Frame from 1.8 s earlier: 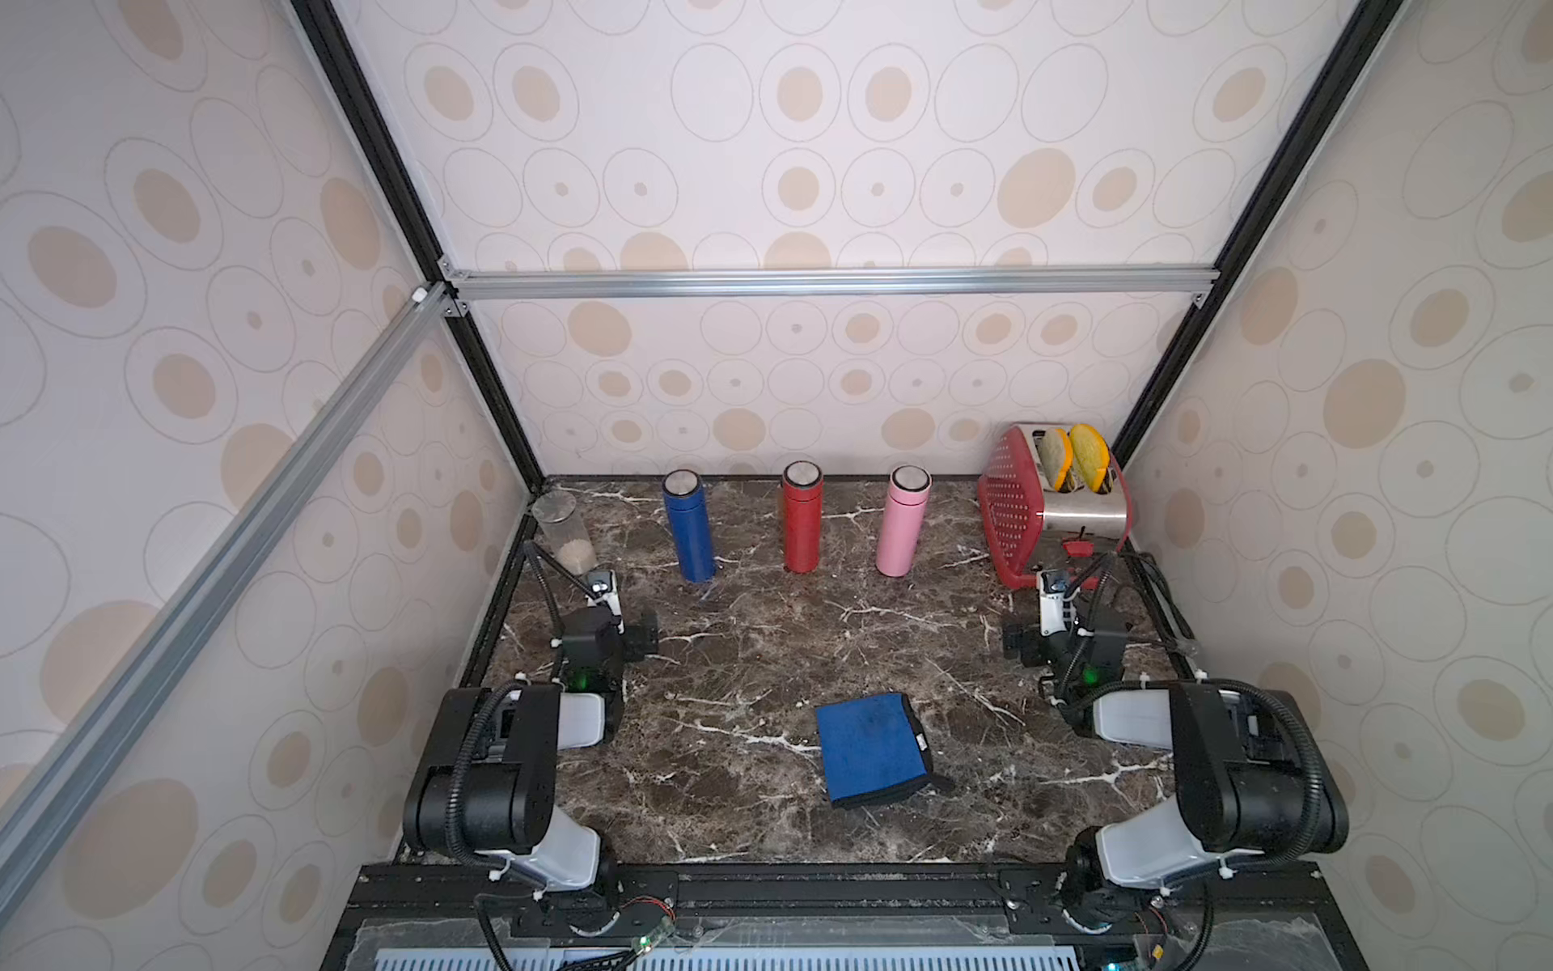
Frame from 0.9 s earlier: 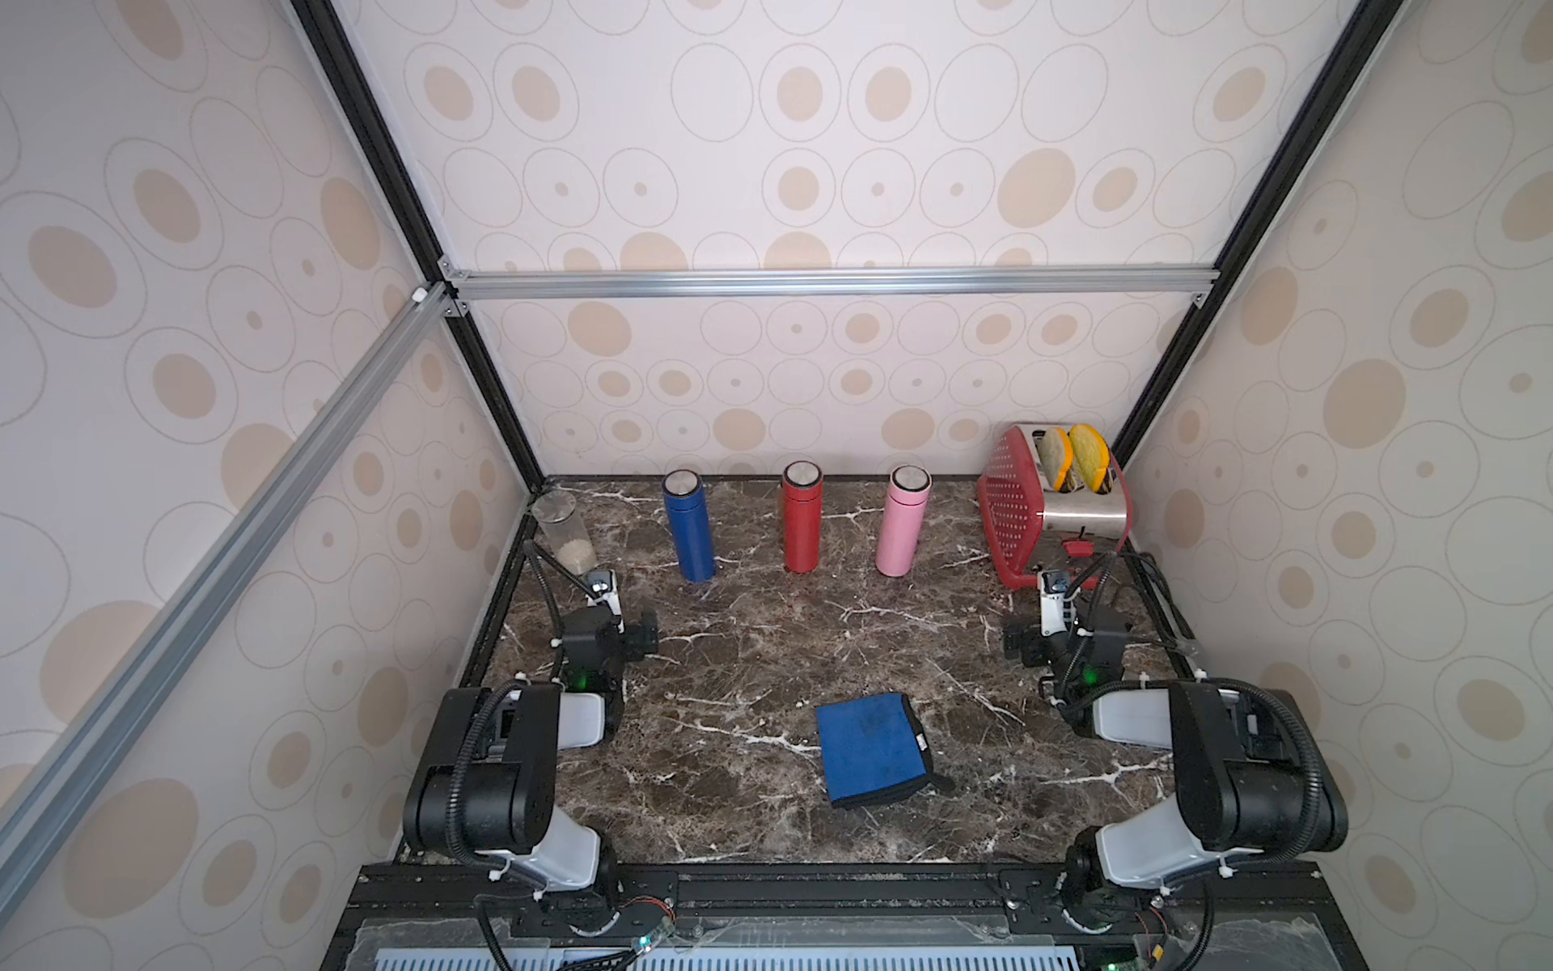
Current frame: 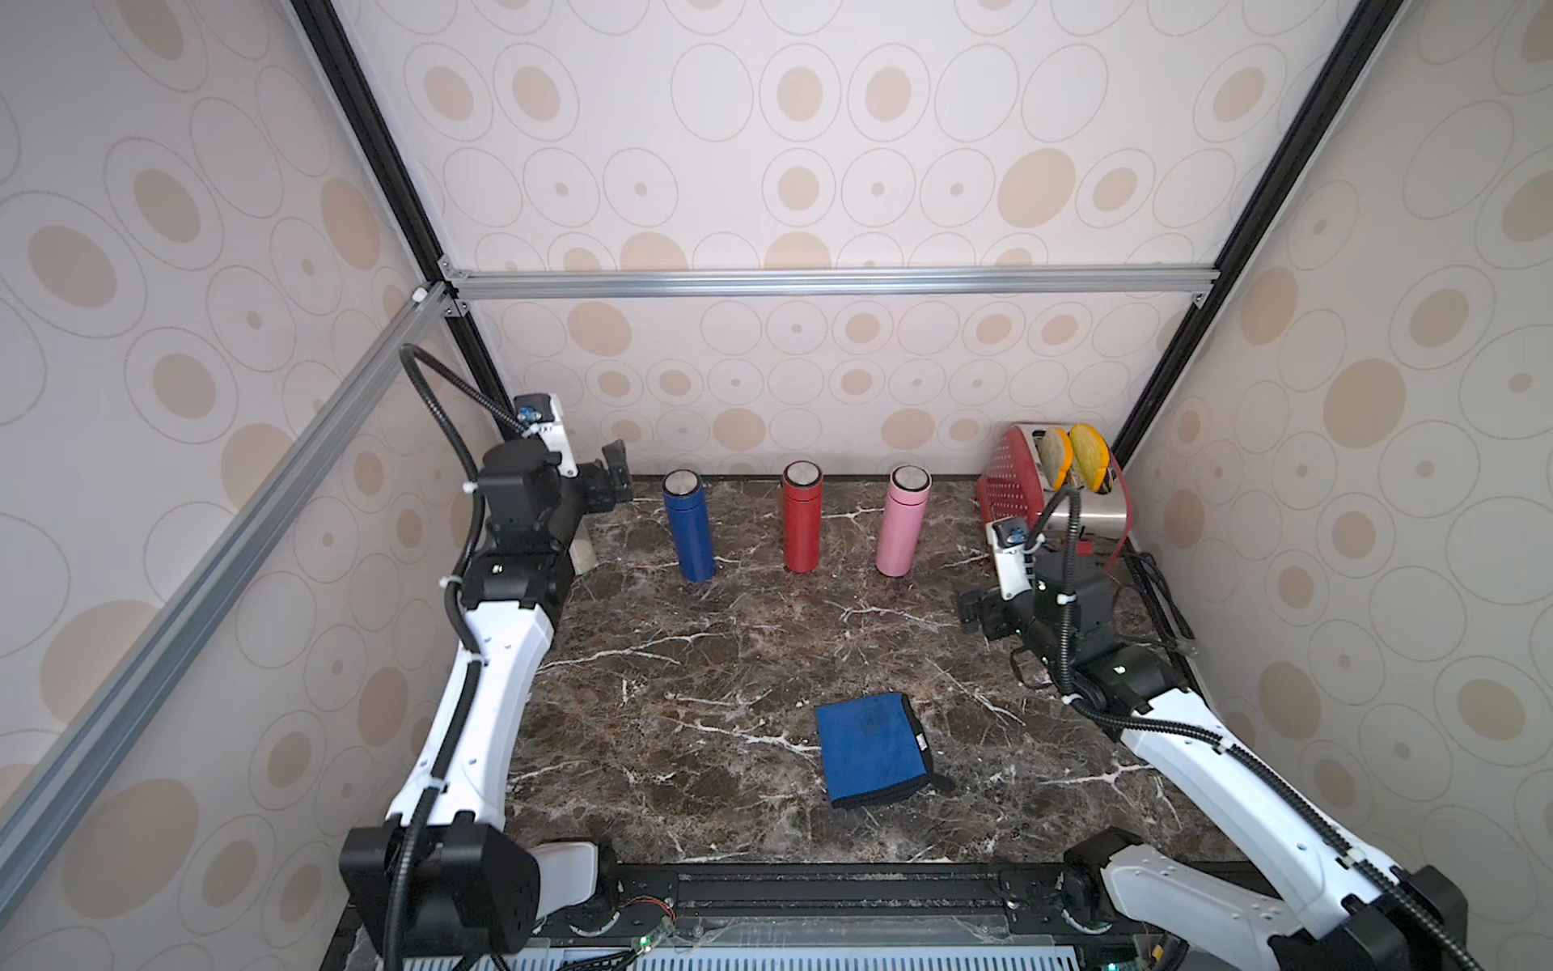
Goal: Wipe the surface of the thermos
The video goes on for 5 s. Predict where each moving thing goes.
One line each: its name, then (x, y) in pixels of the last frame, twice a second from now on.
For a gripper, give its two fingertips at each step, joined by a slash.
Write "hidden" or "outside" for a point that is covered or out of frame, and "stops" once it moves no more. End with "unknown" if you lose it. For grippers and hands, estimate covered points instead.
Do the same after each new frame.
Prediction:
blue thermos: (689, 527) (689, 527) (689, 527) (689, 527) (689, 527) (689, 528) (692, 539) (701, 563) (713, 609) (745, 629) (777, 649)
blue cloth: (874, 750) (874, 750) (874, 750) (874, 750) (874, 750) (874, 750) (874, 750) (861, 748) (869, 757) (857, 714) (844, 671)
left gripper: (621, 447)/(631, 495) (667, 447)/(675, 488) (700, 462)/(699, 500) (716, 479)/(707, 509) (715, 484)/(702, 512) (712, 483)/(697, 511) (713, 490)/(694, 517) (713, 517)/(692, 544) (721, 570)/(699, 597) (751, 592)/(730, 621) (780, 613)/(760, 646)
right gripper: (956, 597)/(966, 631) (857, 682)/(874, 716) (838, 699)/(860, 735) (830, 706)/(854, 744) (830, 709)/(854, 748) (830, 719)/(853, 756) (827, 731)/(849, 770) (827, 733)/(844, 765) (849, 745)/(861, 772) (846, 699)/(856, 721) (842, 652)/(850, 669)

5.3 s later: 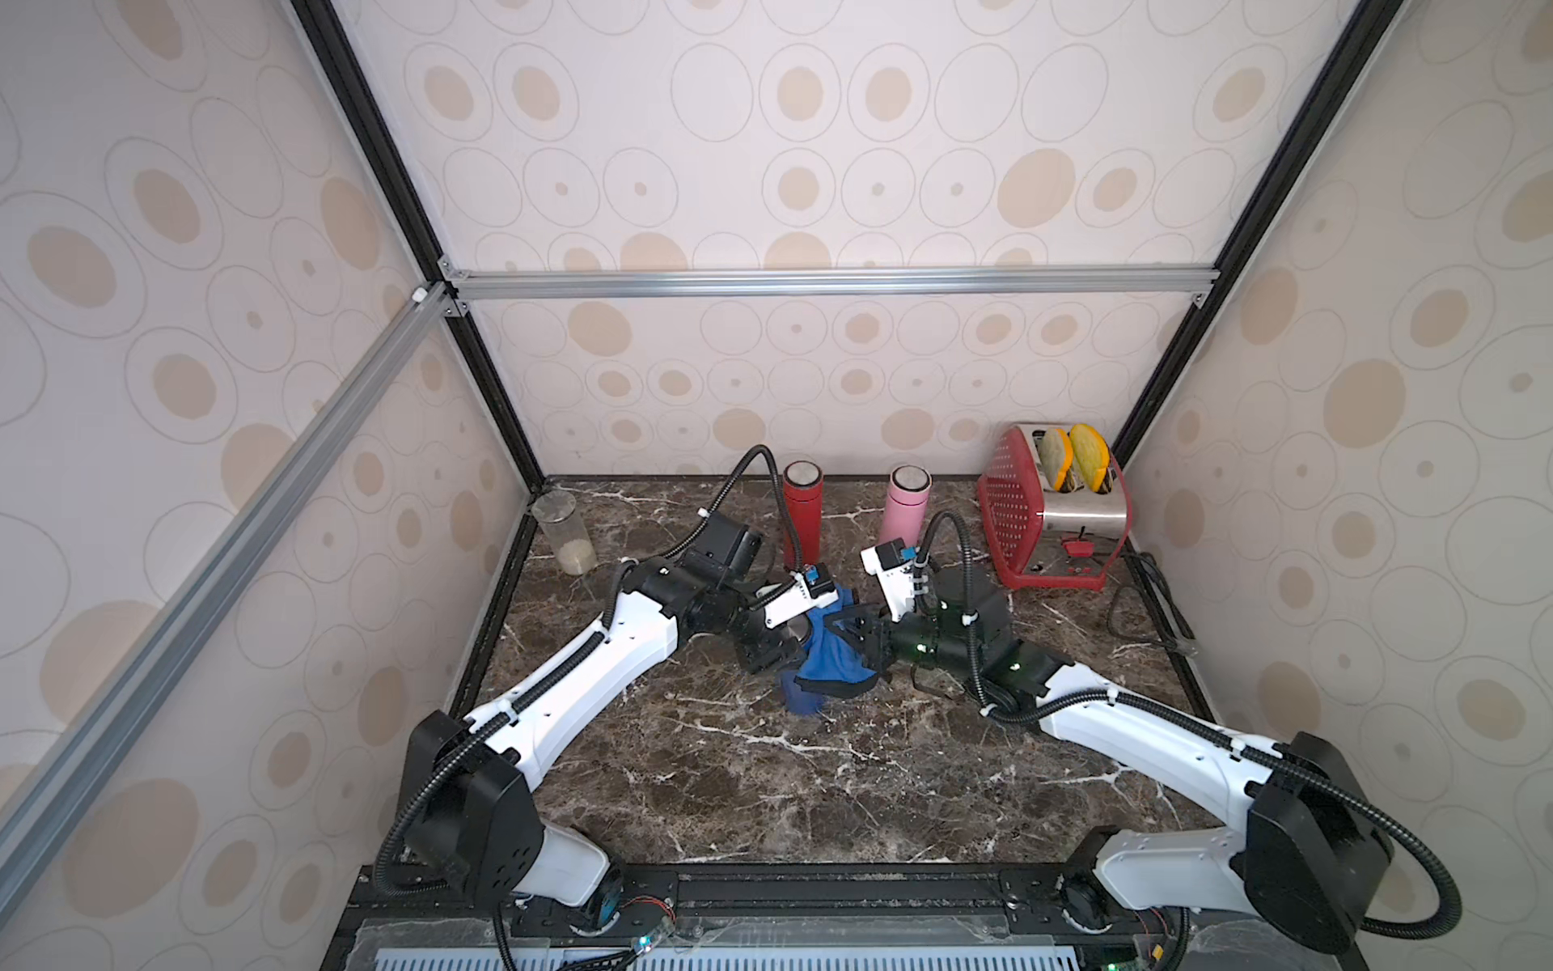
blue thermos: (796, 660) (796, 658) (796, 658) (793, 652) (786, 636) (776, 631) (782, 617) (788, 604) (793, 590) (787, 608) (790, 623)
blue cloth: (837, 646) (836, 647) (837, 660) (833, 653) (823, 636) (818, 646) (823, 657) (829, 668) (835, 680) (821, 661) (785, 641)
left gripper: (798, 626)/(779, 660) (801, 624)/(781, 657) (806, 623)/(785, 654) (805, 617)/(785, 648) (803, 604)/(784, 636) (798, 595)/(779, 624) (802, 579)/(780, 605) (806, 564)/(781, 587) (811, 549)/(781, 568) (808, 567)/(777, 584) (815, 585)/(782, 600)
right gripper: (840, 624)/(847, 638) (835, 633)/(842, 647) (832, 652)/(837, 667) (830, 644)/(835, 659) (825, 629)/(830, 643) (818, 634)/(823, 648) (821, 642)/(827, 657) (824, 651)/(832, 666) (827, 660)/(837, 675) (815, 650)/(827, 659) (782, 624)/(794, 630)

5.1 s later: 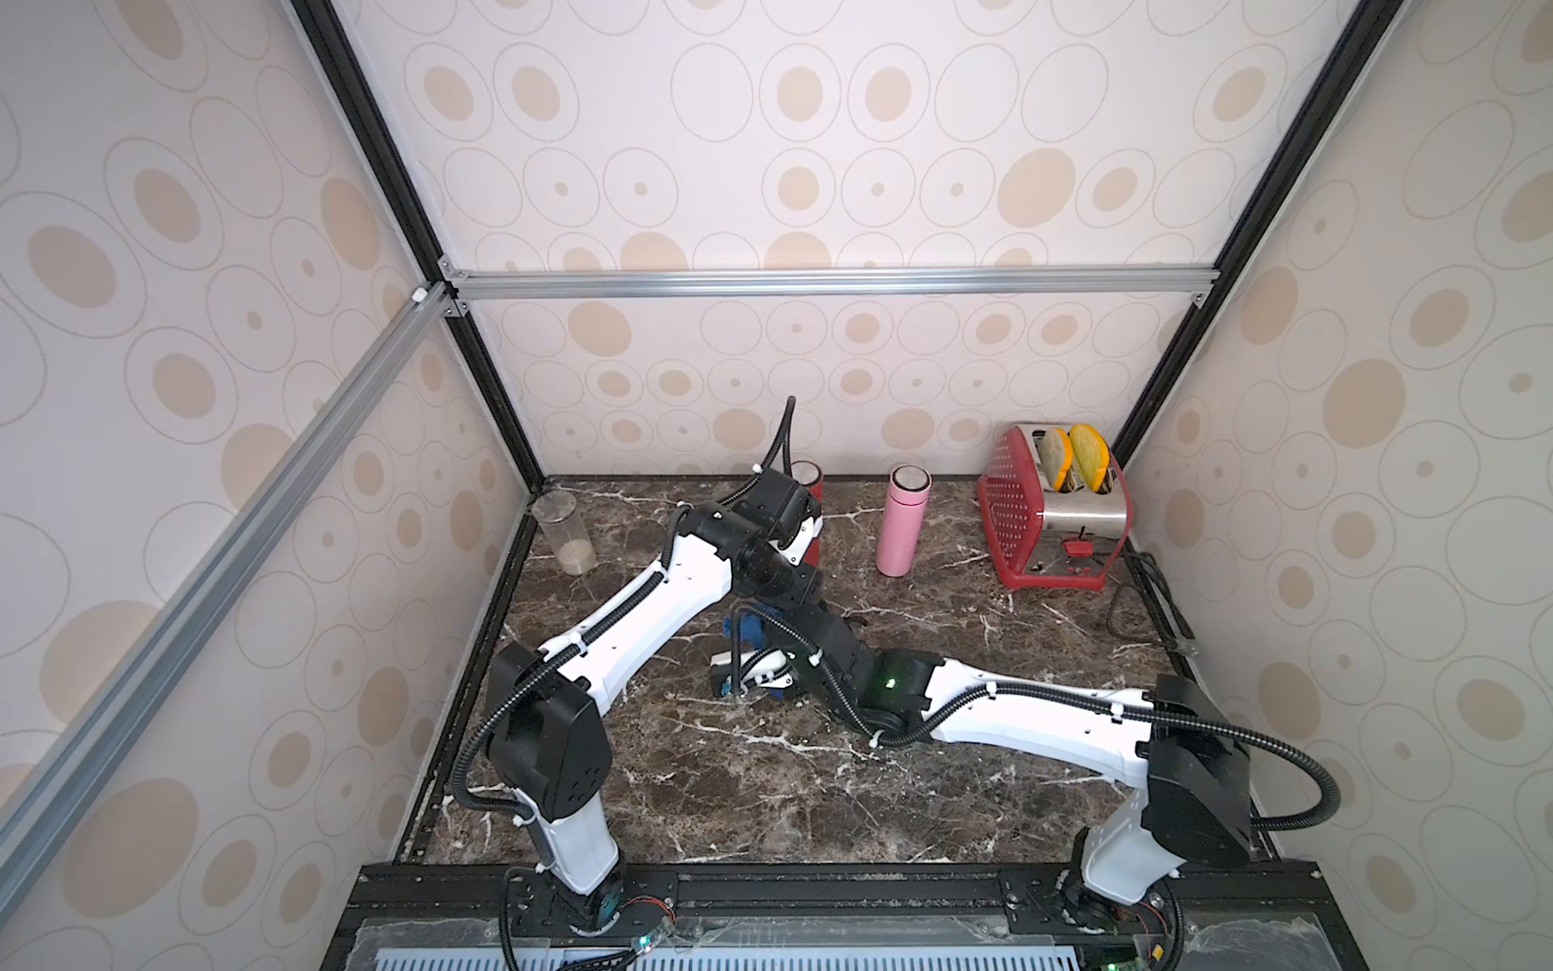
blue thermos: (791, 626) (792, 626) (793, 626) (794, 625) (797, 623) (788, 618) (781, 623) (791, 641) (799, 655) (804, 666) (810, 676)
blue cloth: (774, 636) (780, 651) (788, 657) (784, 636) (800, 639) (832, 639) (852, 646) (849, 650) (848, 660) (851, 674) (854, 688)
left gripper: (818, 590)/(784, 604) (818, 590)/(784, 605) (818, 590)/(784, 607) (820, 590)/(787, 607) (820, 589)/(789, 607) (811, 586)/(780, 607) (800, 594)/(770, 616) (797, 612)/(771, 637) (800, 626)/(775, 653) (808, 637)/(781, 663) (817, 647)/(788, 673)
right gripper: (772, 617)/(784, 621) (767, 630)/(782, 631) (779, 642)/(794, 643) (775, 626)/(789, 626) (787, 631)/(801, 632) (819, 635)/(833, 637) (843, 636)/(856, 641) (846, 631)/(855, 643) (848, 637)/(855, 652) (851, 655)/(857, 669) (854, 672)/(859, 687)

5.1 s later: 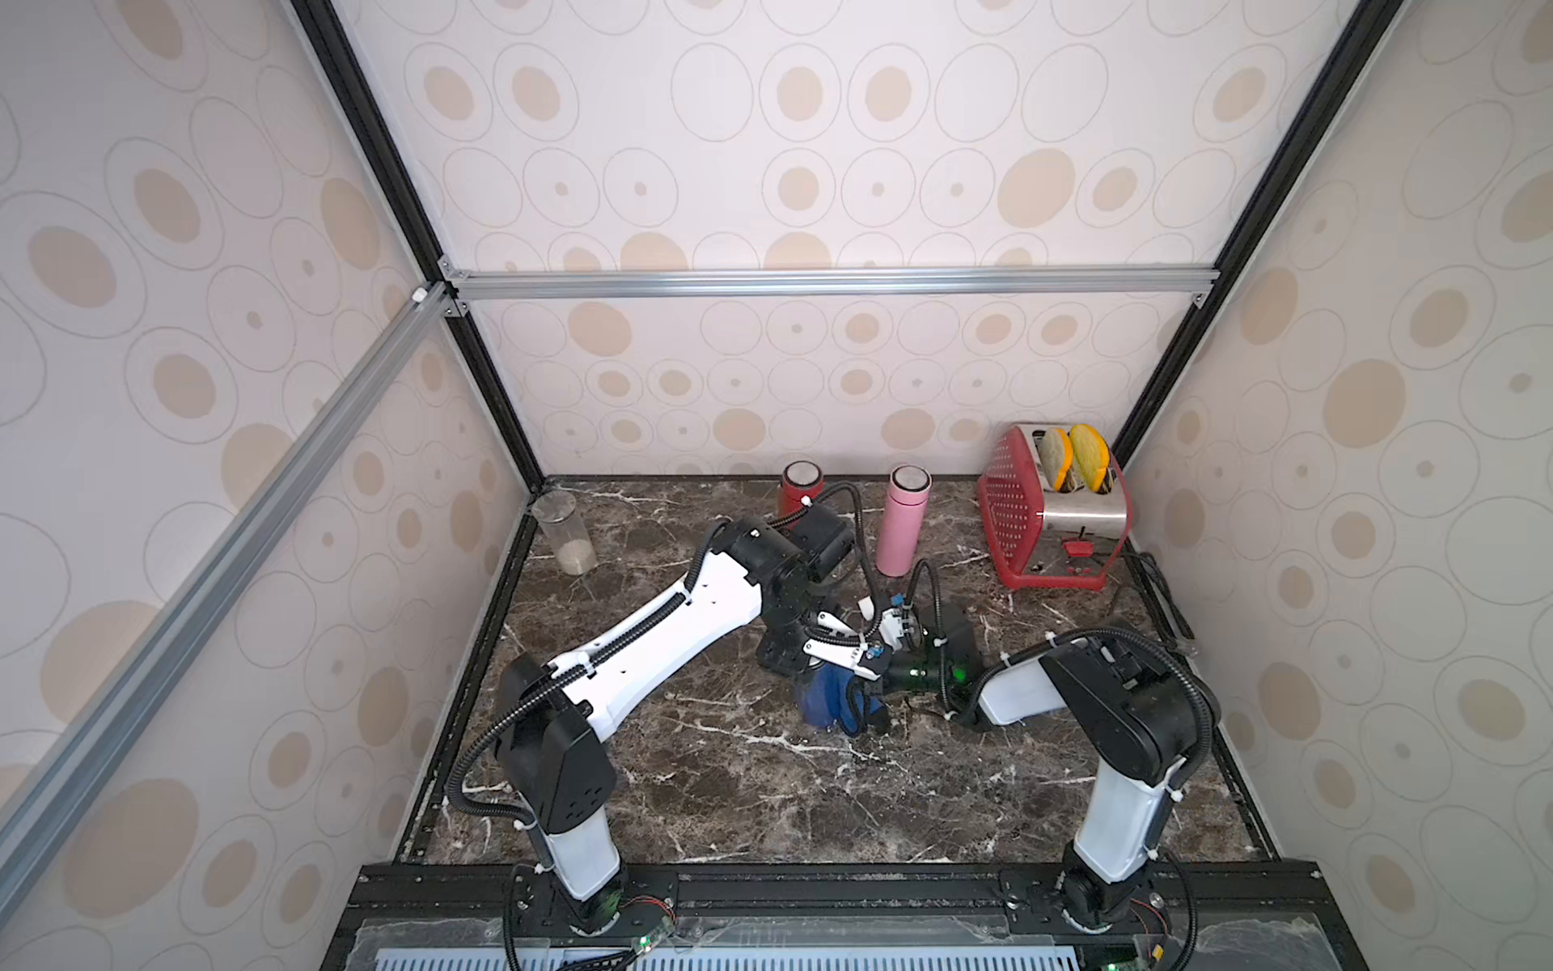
blue cloth: (854, 689) (849, 658) (849, 651) (847, 647) (853, 665) (860, 678) (867, 672) (874, 671) (881, 670) stops
right gripper: (854, 675)/(859, 689) (849, 644)/(852, 658) (849, 642)/(851, 657) (847, 634)/(850, 649) (853, 654)/(857, 669) (860, 660)/(865, 675) (865, 651)/(870, 665) (869, 647)/(875, 661) (874, 644)/(881, 658) stops

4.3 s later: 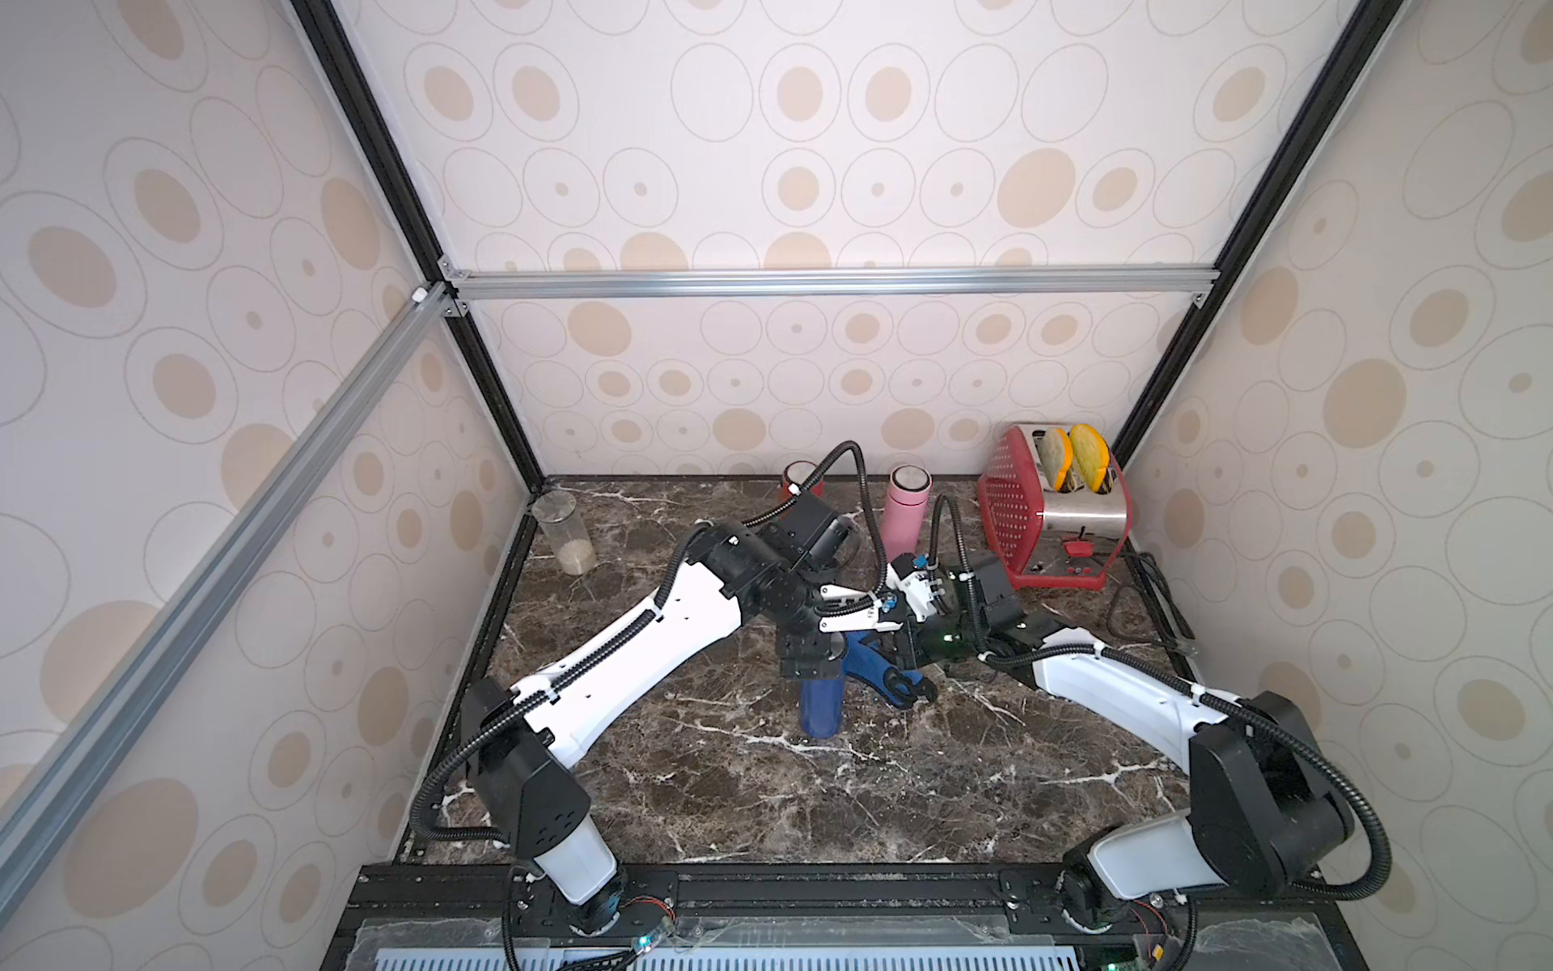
blue cloth: (886, 668) (889, 667) (892, 666) (895, 668) (901, 673) (906, 675) (909, 675) (891, 654) (848, 636) (832, 643) (833, 656)
left gripper: (840, 660)/(798, 672) (831, 664)/(804, 687) (823, 668)/(810, 701) (819, 674)/(816, 710) (815, 682)/(823, 718) (815, 679)/(825, 713) stops
right gripper: (878, 641)/(886, 655) (881, 643)/(889, 657) (884, 645)/(892, 659) (887, 647)/(895, 662) (891, 651)/(898, 666) (893, 653)/(901, 668) (896, 653)/(904, 668) (879, 635)/(886, 650) (839, 615)/(846, 629) (825, 620)/(832, 634) (830, 634)/(837, 649)

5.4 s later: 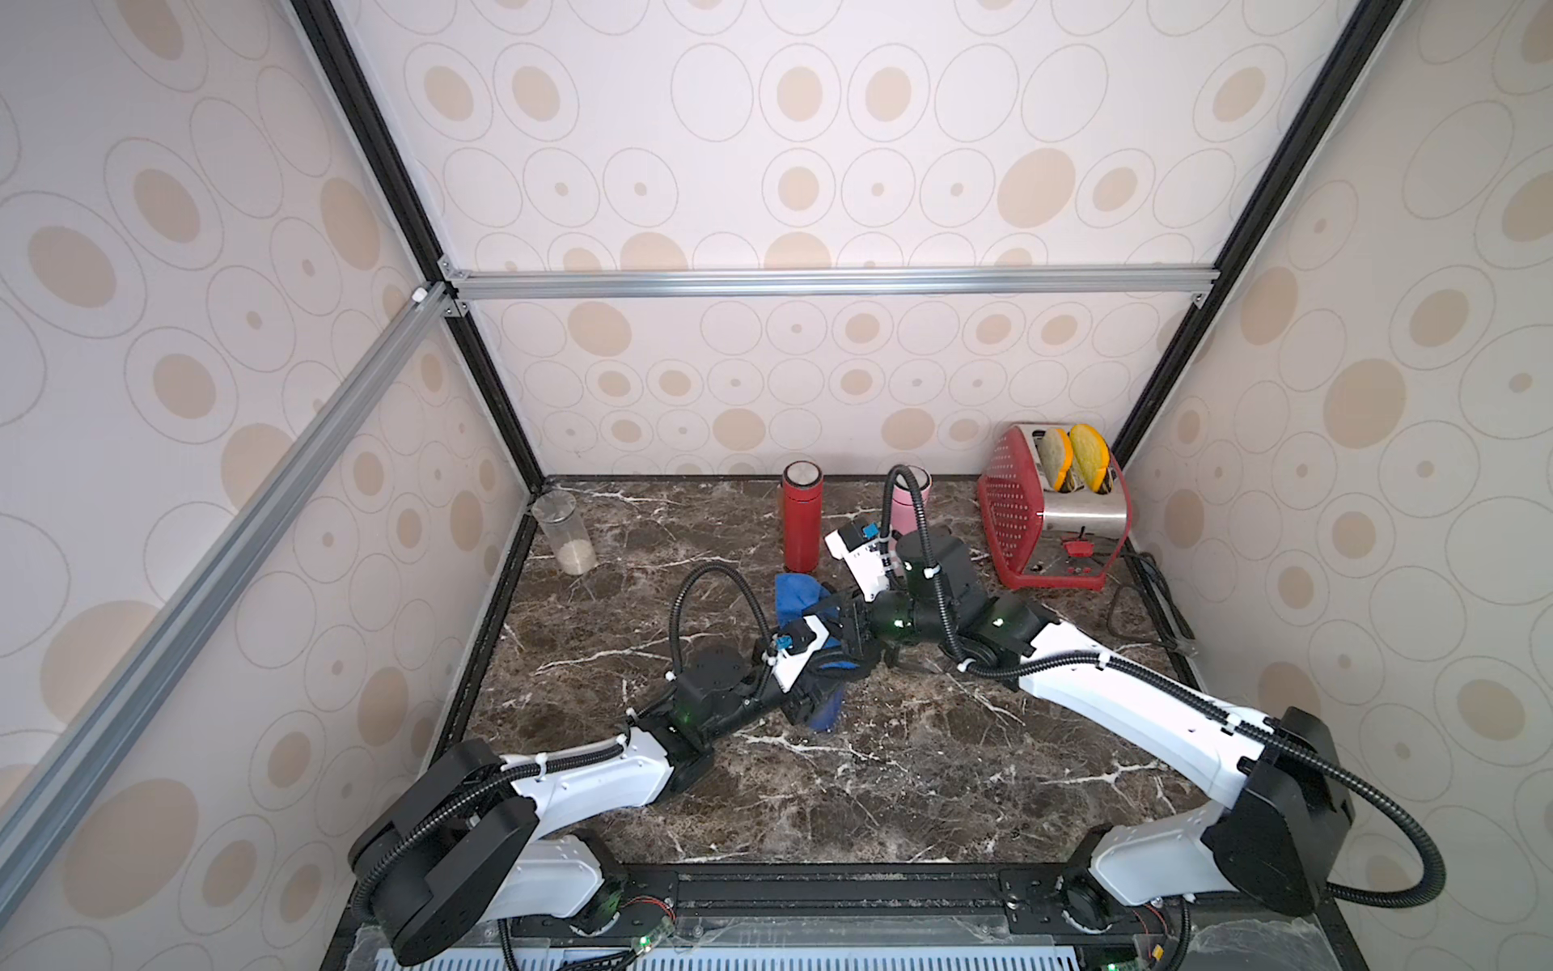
blue thermos: (825, 680) (811, 665) (782, 632) (754, 599) (748, 588) (745, 590) (747, 592) (740, 596) (726, 588) (691, 527) (694, 522)
blue cloth: (823, 629) (895, 694) (874, 661) (852, 628) (847, 603) (847, 602) (847, 596) (846, 605) (851, 621) (886, 658) (888, 668)
left gripper: (818, 672)/(827, 702) (793, 660)/(811, 689) (743, 622)/(757, 658) (693, 583)/(703, 626) (680, 574)/(692, 617) (677, 575)/(689, 619) (679, 575)/(691, 619) (672, 575)/(680, 619) (667, 561)/(672, 607) (676, 490)/(685, 547) (684, 498)/(711, 519)
right gripper: (815, 607)/(823, 621) (883, 672)/(890, 687) (865, 639)/(872, 654) (847, 606)/(854, 621) (840, 585)/(847, 600) (838, 583)/(845, 597) (837, 576)/(844, 591) (836, 587)/(843, 601) (841, 604)/(848, 618) (872, 637)/(879, 651) (874, 646)/(881, 660)

